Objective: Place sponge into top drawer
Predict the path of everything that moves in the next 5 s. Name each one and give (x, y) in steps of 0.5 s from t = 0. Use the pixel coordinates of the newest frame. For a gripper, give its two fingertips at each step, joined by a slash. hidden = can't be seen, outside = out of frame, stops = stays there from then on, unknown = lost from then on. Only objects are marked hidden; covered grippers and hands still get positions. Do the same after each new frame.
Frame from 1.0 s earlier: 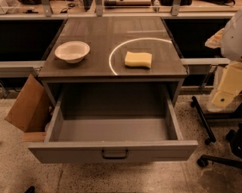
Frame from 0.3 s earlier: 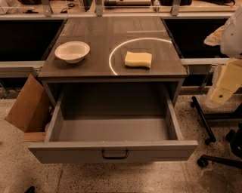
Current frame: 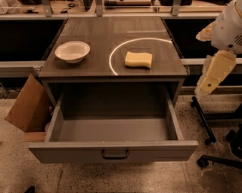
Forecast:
robot gripper: (198, 94)/(197, 37) (186, 84)/(188, 36) (185, 83)/(186, 36) (171, 74)/(175, 36) (164, 71)/(168, 38) (158, 70)/(164, 38) (149, 69)/(158, 40) (143, 68)/(154, 40) (138, 69)/(150, 41) (135, 70)/(145, 46) (135, 67)/(139, 53)

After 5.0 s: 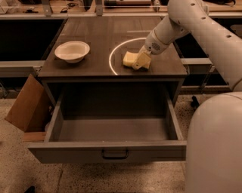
yellow sponge: (137, 61) (140, 56) (141, 60) (143, 68) (143, 81) (140, 94) (138, 101) (133, 107) (130, 113) (130, 111) (131, 108)
robot gripper: (135, 67)/(139, 53) (137, 63)/(141, 49) (139, 67)/(143, 52) (140, 75)/(144, 59) (141, 89)/(144, 73) (138, 102)/(141, 86) (135, 109)/(138, 93) (131, 113)/(135, 99) (127, 118)/(132, 106) (127, 117)/(132, 105) (128, 115)/(133, 103)

